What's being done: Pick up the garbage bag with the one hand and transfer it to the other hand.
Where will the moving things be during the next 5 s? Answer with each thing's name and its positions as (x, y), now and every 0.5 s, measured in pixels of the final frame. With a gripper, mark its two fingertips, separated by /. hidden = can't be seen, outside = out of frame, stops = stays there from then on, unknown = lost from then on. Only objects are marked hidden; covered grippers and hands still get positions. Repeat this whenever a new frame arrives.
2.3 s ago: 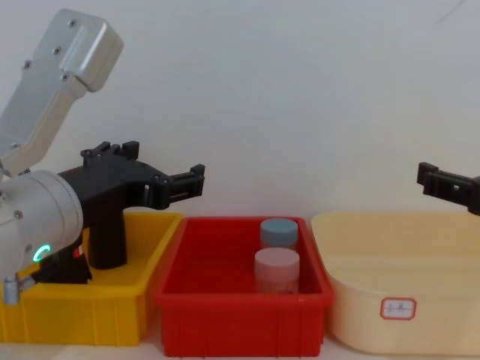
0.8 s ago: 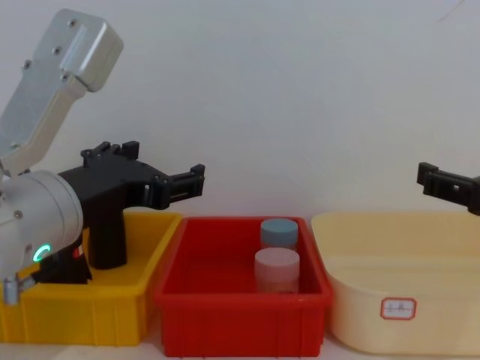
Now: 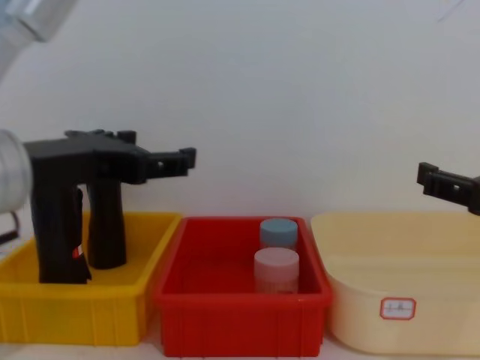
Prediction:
left gripper: (190, 158)/(129, 140) (133, 177)/(80, 161) (76, 196)/(30, 182) (47, 216)/(2, 205) (53, 227)/(0, 217) (72, 222)/(16, 214) (97, 215)/(39, 208) (96, 219)/(39, 209) (101, 230)/(43, 223) (101, 245)/(45, 236) (96, 253)/(45, 243)

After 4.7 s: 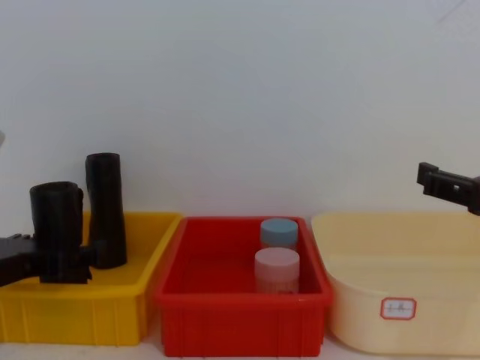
left gripper: (101, 251)/(45, 241) (93, 254)/(45, 245) (84, 253)/(49, 247) stops
right gripper: (423, 173)/(478, 169) (423, 173)/(478, 169) (423, 173)/(478, 169) (406, 168)/(473, 164) (347, 165)/(404, 164) (280, 188)/(331, 179) (242, 226)/(289, 205) (237, 252)/(277, 228) (246, 265)/(283, 242) (255, 272)/(283, 252) (260, 271)/(275, 257)

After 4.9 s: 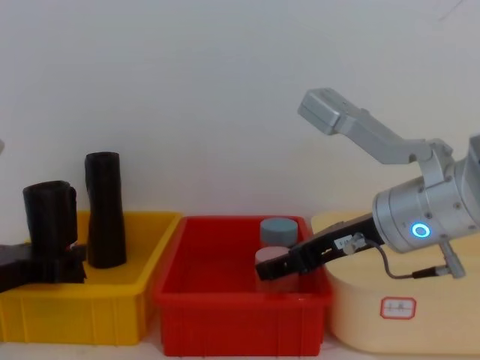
black garbage bag roll: (56, 250) (56, 250) (56, 250) (56, 250) (56, 250) (56, 250) (56, 250) (56, 250) (57, 243) (61, 193) (66, 150)
pink-lidded toothpick jar: (277, 282) (280, 273) (297, 225) (361, 155) (438, 131) hidden hidden (452, 276) (441, 276) (435, 275) (436, 275)
left gripper: (82, 254)/(50, 247) (82, 254)/(50, 247) (82, 254)/(50, 247) (82, 254)/(50, 247) (82, 254)/(50, 247) (82, 254)/(50, 247) (82, 254)/(50, 247) (82, 254)/(50, 247) (83, 245)/(51, 239) (88, 192)/(56, 190) (93, 148)/(61, 148)
right gripper: (259, 272)/(275, 257) (263, 261)/(277, 248) (282, 206)/(298, 195) (348, 139)/(365, 130) (425, 114)/(444, 106) outside outside (476, 179)/(478, 175) (468, 184)/(478, 180) (460, 188)/(478, 184) (458, 189)/(478, 185)

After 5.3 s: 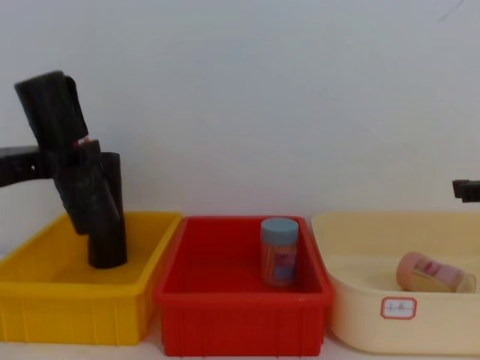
black garbage bag roll: (68, 153) (122, 156) (176, 158) (230, 161) (300, 154) (330, 154) (338, 154) stops
left gripper: (95, 151)/(64, 151) (147, 156)/(119, 154) (199, 161)/(174, 156) (251, 166)/(229, 159) (321, 161)/(301, 153) (352, 161)/(333, 151) (362, 162)/(341, 151) stops
right gripper: (457, 189)/(478, 185) (442, 152)/(476, 144) (428, 115)/(471, 102) (413, 77)/(467, 61) (367, 70)/(418, 53) (335, 56)/(383, 42) (323, 70)/(370, 57) (323, 90)/(367, 76) (319, 99)/(361, 84) (311, 99)/(353, 84) (304, 97)/(346, 83)

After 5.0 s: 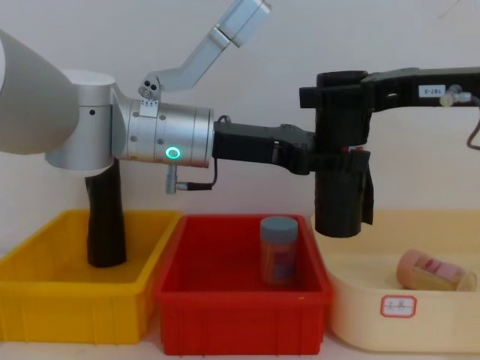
black garbage bag roll: (341, 154) (341, 154) (341, 154) (341, 154) (341, 154) (341, 154) (340, 154) (340, 155) (346, 155) (376, 153) (418, 146)
right gripper: (304, 97)/(346, 83) (293, 101)/(335, 85) (294, 100)/(329, 86) (295, 99)/(324, 87) (295, 99)/(320, 88) (295, 99)/(320, 88) (295, 99)/(320, 88) (295, 100)/(319, 88) (300, 100)/(325, 89) (326, 101)/(350, 89) (369, 95)/(392, 83)

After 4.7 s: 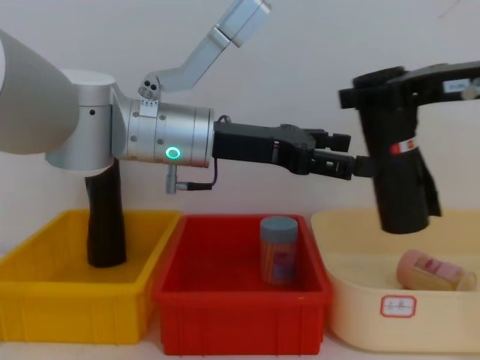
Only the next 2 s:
black garbage bag roll: (395, 150) (424, 155) (418, 200) (412, 227) (409, 243)
pink-lidded toothpick jar: (435, 273) (435, 273) (437, 275) (443, 274) (446, 273)
right gripper: (343, 99)/(367, 86) (378, 93)/(402, 83) (381, 92)/(410, 84) (379, 94)/(415, 83) (378, 94)/(418, 83)

